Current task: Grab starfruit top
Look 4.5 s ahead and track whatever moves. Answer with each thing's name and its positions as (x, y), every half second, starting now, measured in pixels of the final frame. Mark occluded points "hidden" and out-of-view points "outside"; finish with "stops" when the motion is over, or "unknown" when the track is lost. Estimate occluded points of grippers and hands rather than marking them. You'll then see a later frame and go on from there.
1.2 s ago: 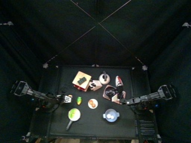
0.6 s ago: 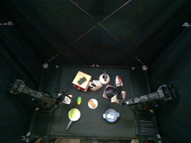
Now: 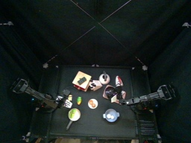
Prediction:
robot's left gripper: (69, 99) (70, 109) (72, 117) (72, 119) (72, 116) (73, 116) (72, 117) (73, 117) (72, 116) (74, 114)

